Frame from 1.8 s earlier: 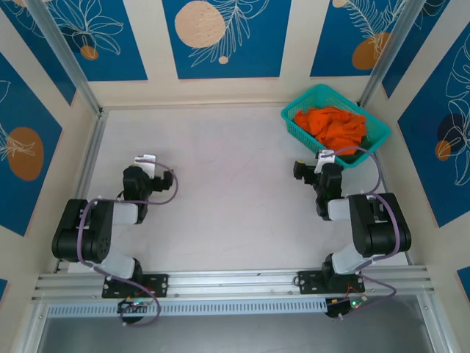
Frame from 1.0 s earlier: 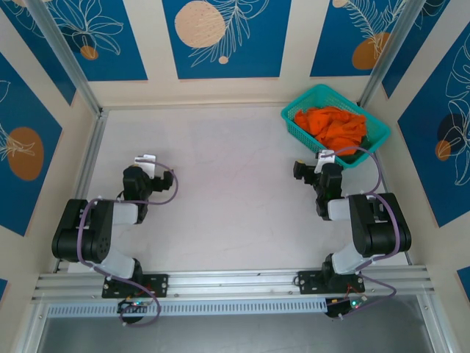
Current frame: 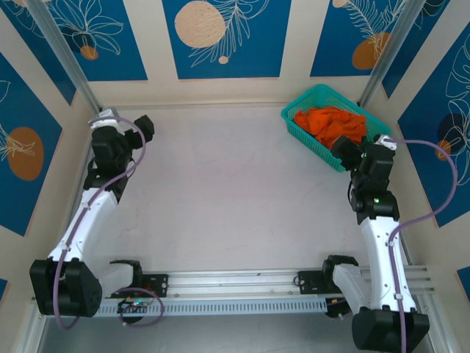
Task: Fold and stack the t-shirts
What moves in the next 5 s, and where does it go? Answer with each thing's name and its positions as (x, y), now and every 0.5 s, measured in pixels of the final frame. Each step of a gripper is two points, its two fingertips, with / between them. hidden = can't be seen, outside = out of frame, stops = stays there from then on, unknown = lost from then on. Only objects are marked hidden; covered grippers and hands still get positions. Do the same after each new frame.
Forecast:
orange t-shirt: (332, 128) (332, 128) (327, 121) (313, 114) (271, 112) (260, 155) (254, 182) (254, 182) (254, 182) (254, 182) (252, 177)
robot's left gripper: (120, 130)/(144, 119) (180, 168)/(204, 160) (185, 187)/(210, 188) (179, 168)/(206, 172) (134, 156)/(167, 154) (154, 182)/(184, 176) (201, 203)/(218, 187) (232, 184)/(245, 172) (224, 176)/(224, 176) (196, 170)/(206, 164) (225, 185)/(236, 175)
robot's right gripper: (343, 140)/(367, 157) (340, 126)/(351, 138) (330, 131)/(330, 132) (325, 69)/(326, 69) (257, 81)/(257, 82) (271, 163)/(289, 176) (278, 201)/(292, 213) (288, 190)/(300, 199) (289, 188)/(297, 193) (286, 192)/(287, 192) (285, 196)/(286, 196)

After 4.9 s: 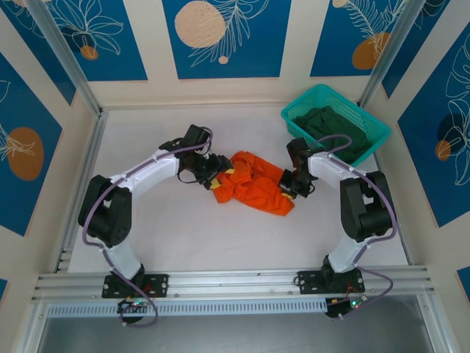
orange t-shirt: (253, 183) (252, 153) (251, 123) (246, 111) (229, 171) (225, 183) stops
robot's left gripper: (222, 184)/(232, 173) (227, 189)/(233, 183) (229, 142)/(229, 142) (176, 93)/(176, 93) (150, 188)/(161, 176) (178, 172)/(190, 162) (186, 150)/(196, 145) (186, 154)/(197, 150) (191, 154)/(197, 152) (192, 154)/(197, 153) (195, 148)/(195, 148)
robot's right gripper: (286, 195)/(286, 195) (286, 194)/(286, 194) (287, 172)/(288, 172) (298, 133)/(298, 133) (283, 207)/(296, 216) (278, 215)/(289, 222) (270, 211)/(280, 216) (269, 206)/(278, 211) (268, 205)/(276, 210) (269, 210)/(278, 214) (268, 235)/(280, 240)

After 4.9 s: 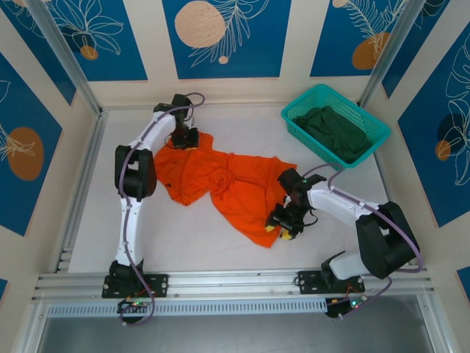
orange t-shirt: (225, 183) (225, 183) (225, 183) (226, 183) (227, 182) (228, 182) (225, 187) (223, 193) (222, 194) (223, 192) (223, 180)
robot's left gripper: (194, 149)/(196, 149) (195, 151)/(195, 151) (192, 148)/(192, 148) (187, 143)/(187, 143) (176, 101)/(176, 101) (149, 175)/(149, 175) (125, 200)/(125, 200) (133, 202)/(133, 202) (136, 199)/(136, 199) (137, 197)/(137, 197) (154, 171)/(154, 171)
robot's right gripper: (269, 230)/(281, 236) (273, 232)/(283, 237) (275, 232)/(278, 234) (277, 226)/(278, 227) (281, 168)/(282, 169) (288, 225)/(290, 226) (293, 224)/(305, 234) (285, 233)/(294, 240) (283, 234)/(289, 238) (284, 231)/(284, 232) (278, 176)/(279, 176)

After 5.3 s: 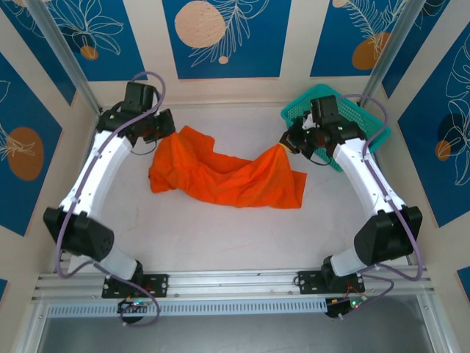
orange t-shirt: (224, 173) (217, 158) (210, 144) (208, 143) (213, 163) (215, 171) (215, 172) (215, 176) stops
robot's left gripper: (170, 128)/(170, 128) (179, 77)/(179, 77) (144, 41)/(144, 41) (140, 203)/(152, 198) (137, 180)/(150, 175) (155, 215)/(164, 210) (159, 227)/(168, 222) (167, 241)/(175, 234) (156, 246)/(166, 237) (150, 257)/(159, 250) (157, 258)/(163, 254)
robot's right gripper: (282, 142)/(282, 143) (280, 78)/(280, 78) (293, 52)/(293, 52) (275, 202)/(276, 203) (293, 195)/(304, 206) (267, 203)/(274, 206) (266, 215)/(274, 218) (271, 211)/(281, 217) (275, 196)/(288, 204) (285, 218)/(295, 227) (290, 221)/(298, 230)

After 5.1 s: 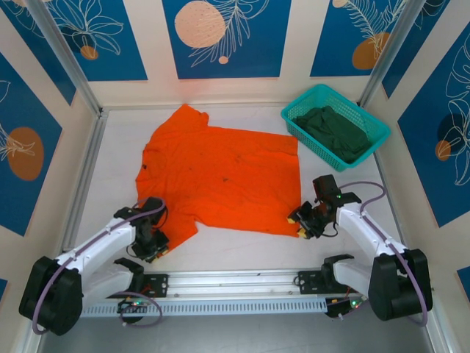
orange t-shirt: (216, 179) (216, 179) (216, 180) (216, 182) (217, 182) (218, 179) (218, 175) (219, 171) (218, 169) (213, 173) (207, 177)
robot's left gripper: (157, 258)/(162, 254) (160, 256)/(160, 256) (160, 257)/(160, 257) (157, 256)/(157, 256) (157, 258)/(157, 258) (173, 207)/(173, 207) (178, 160)/(178, 160) (167, 148)/(181, 141) (170, 186)/(180, 181) (157, 199)/(167, 196) (147, 213)/(158, 210)
robot's right gripper: (291, 221)/(298, 231) (293, 230)/(300, 238) (296, 233)/(300, 239) (298, 236)/(299, 237) (302, 237)/(303, 238) (301, 213)/(301, 214) (303, 185)/(304, 185) (300, 165)/(311, 176) (286, 199)/(292, 204) (287, 209)/(295, 216) (287, 210)/(296, 218)

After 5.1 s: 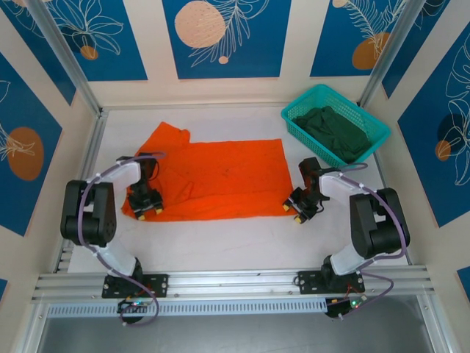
orange t-shirt: (206, 178) (206, 178) (206, 178) (206, 183) (205, 190) (204, 196) stops
robot's left gripper: (144, 218)/(156, 213) (128, 219)/(140, 211) (151, 199)/(156, 196) (154, 215)/(159, 212) (149, 231)/(155, 227) (139, 218)/(151, 211) (142, 151)/(157, 142) (152, 135)/(165, 129) (152, 140)/(164, 136) stops
robot's right gripper: (287, 210)/(296, 219) (288, 225)/(297, 235) (284, 209)/(285, 210) (281, 213)/(282, 214) (289, 238)/(290, 239) (287, 233)/(293, 239) (267, 181)/(280, 188) (263, 161)/(277, 165) (262, 153)/(274, 157) stops

